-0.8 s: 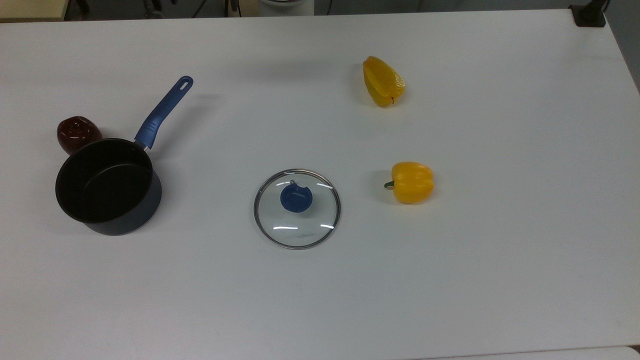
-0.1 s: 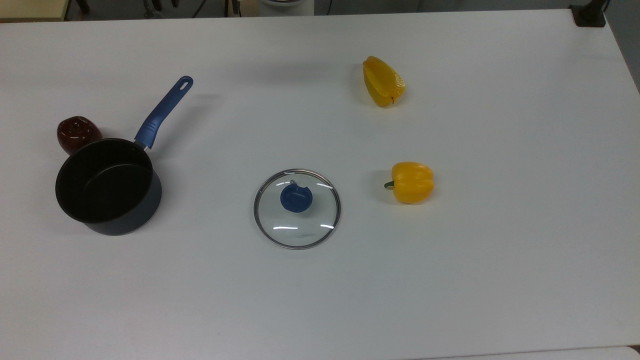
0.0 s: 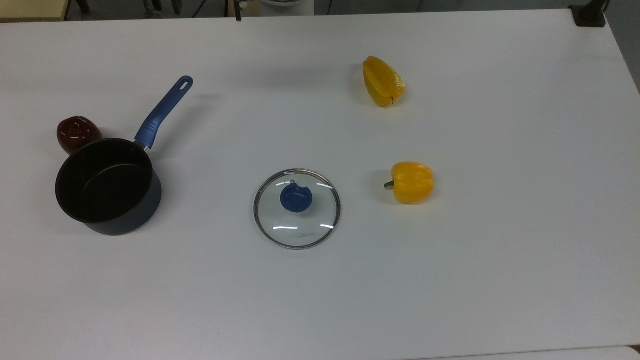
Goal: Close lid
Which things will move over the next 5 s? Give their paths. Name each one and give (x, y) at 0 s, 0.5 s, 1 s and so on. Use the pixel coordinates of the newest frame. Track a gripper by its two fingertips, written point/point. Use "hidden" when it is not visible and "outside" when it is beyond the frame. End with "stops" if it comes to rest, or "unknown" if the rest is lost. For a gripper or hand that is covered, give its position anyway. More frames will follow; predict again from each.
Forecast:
glass lid with blue knob: (297, 208) (297, 208) (297, 208) (297, 208) (294, 208) (290, 205) (251, 182) (162, 159) (104, 160) (89, 172) (96, 179)
gripper: (181, 12)/(236, 18) (234, 98)/(285, 106) (269, 173)/(316, 180) (271, 190)/(316, 195) (275, 196)/(312, 202) (277, 198)/(308, 203) (238, 162)/(271, 172) (133, 137)/(167, 150) (65, 141)/(97, 154) (64, 153)/(96, 166) (72, 163)/(103, 175)

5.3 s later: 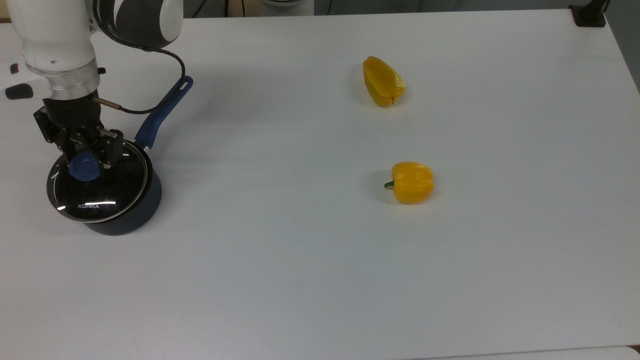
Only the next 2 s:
gripper: (73, 163)/(104, 175) (82, 164)/(113, 175) (72, 154)/(118, 170) (132, 124)/(182, 140) (214, 65)/(268, 76)

